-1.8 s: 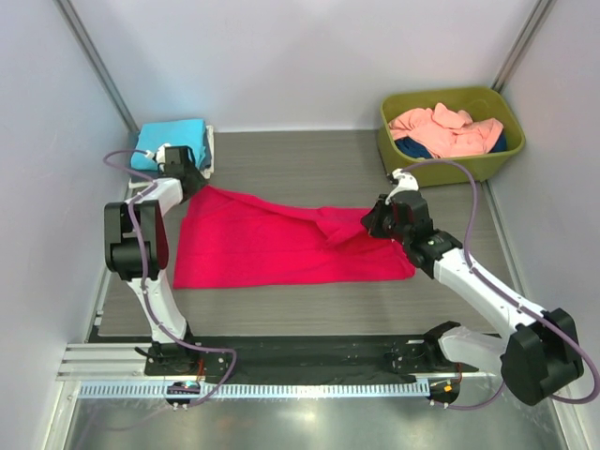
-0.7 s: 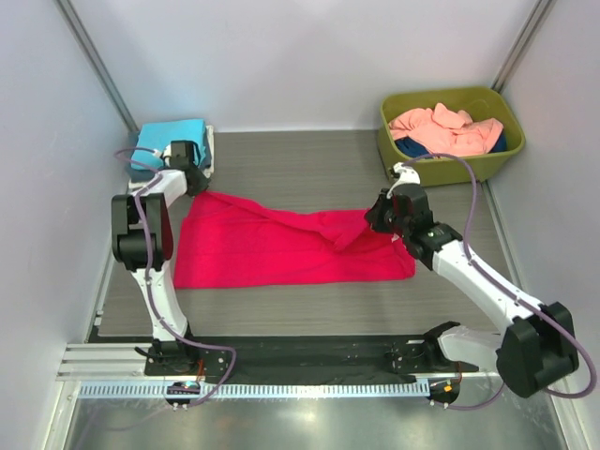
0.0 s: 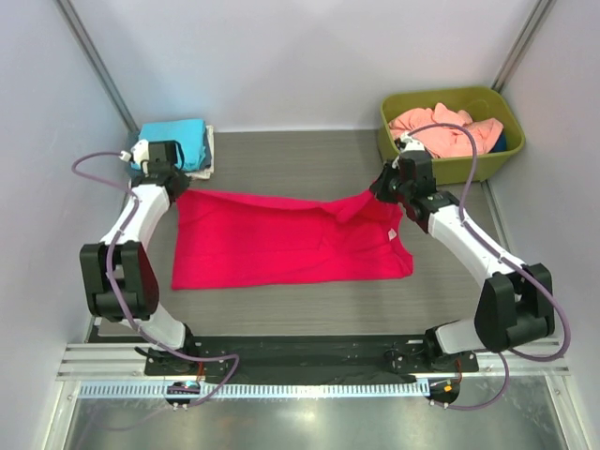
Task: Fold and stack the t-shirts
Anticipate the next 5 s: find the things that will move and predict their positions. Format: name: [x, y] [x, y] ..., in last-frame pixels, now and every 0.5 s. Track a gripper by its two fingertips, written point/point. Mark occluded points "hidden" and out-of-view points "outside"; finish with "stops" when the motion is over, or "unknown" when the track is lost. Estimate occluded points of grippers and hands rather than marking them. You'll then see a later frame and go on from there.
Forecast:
red t-shirt: [287, 240] [289, 245] [290, 247] [288, 242] [284, 241] [278, 238] [277, 238] [277, 238] [277, 238] [286, 240] [288, 219]
robot's left gripper: [181, 186]/[181, 186] [162, 242]/[181, 215] [204, 249]/[227, 231] [234, 268]/[257, 253] [265, 312]/[281, 295] [258, 284]/[283, 271] [213, 291]/[243, 276] [220, 317]/[243, 305] [228, 323]/[238, 317] [248, 326]/[248, 326] [268, 275]/[268, 275]
robot's right gripper: [374, 187]/[374, 187] [380, 222]/[406, 231] [353, 248]/[380, 257] [328, 190]/[353, 196] [293, 159]/[314, 164] [272, 159]/[292, 159] [307, 212]/[333, 214] [310, 323]/[334, 321] [297, 327]/[307, 327] [331, 324]/[331, 324] [330, 282]/[330, 282]

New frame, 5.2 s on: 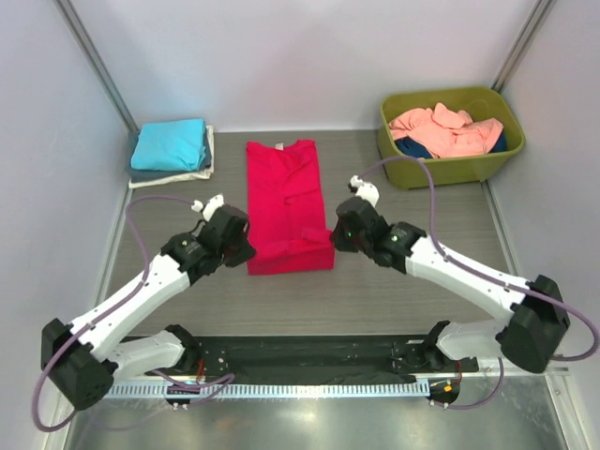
red t-shirt: [288, 209] [287, 205] [286, 202] [286, 202] [286, 202] [286, 202] [286, 202] [290, 212] [298, 229] [300, 226] [299, 221]
robot's left gripper: [254, 251]/[254, 251] [255, 215]/[255, 215] [254, 204]/[256, 203] [231, 208]/[249, 197] [236, 262]/[253, 252] [244, 262]/[256, 254] [253, 260]/[253, 260] [258, 263]/[258, 263] [260, 290]/[260, 290] [257, 257]/[257, 257] [253, 207]/[253, 207]
robot's right gripper: [333, 237]/[333, 237] [325, 206]/[325, 206] [317, 198]/[319, 198] [322, 192]/[345, 193] [325, 245]/[344, 248] [325, 252]/[331, 252] [328, 252]/[328, 252] [335, 258]/[335, 258] [348, 286]/[348, 286] [348, 251]/[348, 251] [347, 206]/[347, 206]

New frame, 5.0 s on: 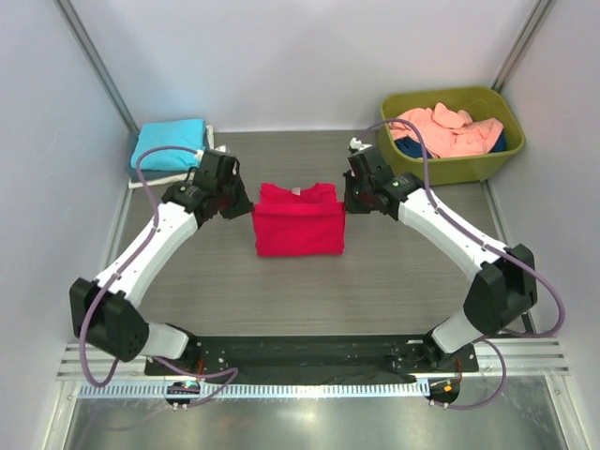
red t-shirt: [299, 221] [303, 214] [301, 207] [300, 204] [301, 204] [293, 200] [257, 185] [199, 159] [191, 144] [183, 133] [176, 129]
robot's left gripper: [253, 208]/[253, 208] [261, 185]/[261, 185] [249, 178]/[262, 170] [246, 200]/[265, 188] [269, 191]/[270, 191] [269, 184]/[269, 184] [241, 157]/[241, 157] [199, 125]/[199, 125] [179, 102]/[179, 102] [173, 92]/[173, 92] [161, 91]/[161, 91]
robot's right gripper: [347, 207]/[347, 207] [348, 187]/[348, 187] [331, 166]/[354, 169] [340, 196]/[364, 201] [344, 228]/[369, 231] [350, 234]/[375, 237] [351, 229]/[375, 230] [351, 229]/[374, 229] [351, 232]/[373, 232] [349, 231]/[372, 231] [347, 234]/[369, 234]

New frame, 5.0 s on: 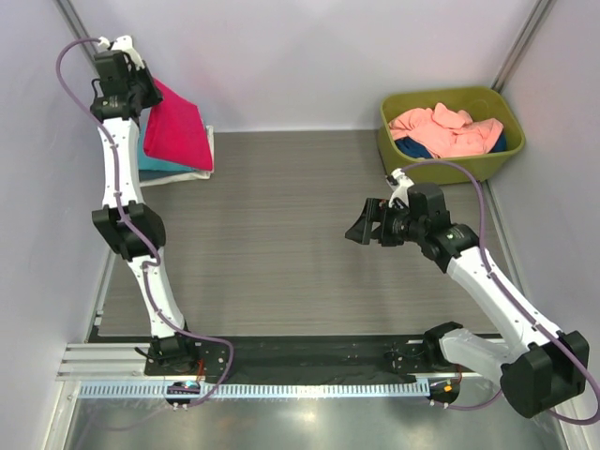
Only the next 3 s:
red t-shirt: [176, 129] [166, 128] [162, 142] stops
robot's left gripper: [161, 91]/[161, 91] [139, 92]/[139, 92] [110, 112]/[134, 97] [137, 122]/[161, 103] [216, 194]/[248, 187] [202, 222]/[234, 215] [189, 245]/[221, 235]
robot's right gripper: [347, 234]/[369, 234] [344, 241]/[366, 242] [341, 241]/[364, 243] [342, 236]/[364, 238] [353, 226]/[377, 230] [385, 212]/[412, 225] [389, 214]/[416, 230]

